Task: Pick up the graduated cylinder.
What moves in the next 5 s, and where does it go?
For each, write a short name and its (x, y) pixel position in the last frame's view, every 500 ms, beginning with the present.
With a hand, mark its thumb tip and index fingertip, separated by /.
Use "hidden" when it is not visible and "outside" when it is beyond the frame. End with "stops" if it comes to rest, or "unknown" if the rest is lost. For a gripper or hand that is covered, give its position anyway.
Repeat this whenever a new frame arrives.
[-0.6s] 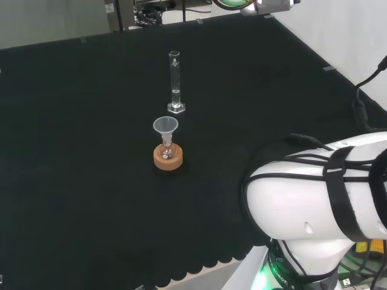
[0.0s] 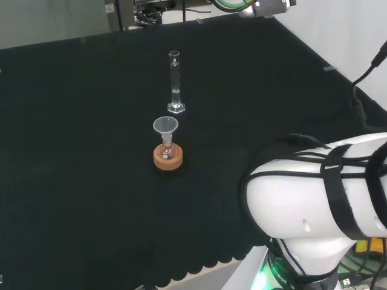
robot hand: outside outside outside (197, 15)/(208, 5) (202, 32)/(210, 14) (198, 40)/(204, 23) (195, 61)/(199, 39) (190, 69)/(190, 46) (184, 75)/(183, 52) (180, 81)/(176, 57) (175, 84)/(172, 60)

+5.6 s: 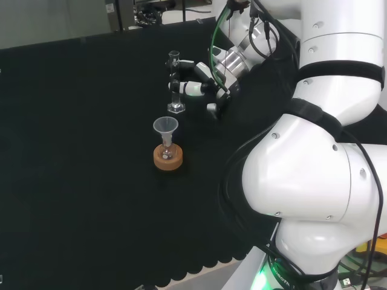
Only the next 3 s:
clear graduated cylinder: (175, 83) (175, 83) (175, 83) (176, 83) (177, 83) (180, 81) (183, 77)
robot hand: (170, 86)/(167, 64) (169, 88)/(165, 69) (169, 86)/(165, 71) (170, 86)/(166, 73) (171, 86)/(168, 75) (173, 84)/(171, 74) (175, 81)/(174, 72)

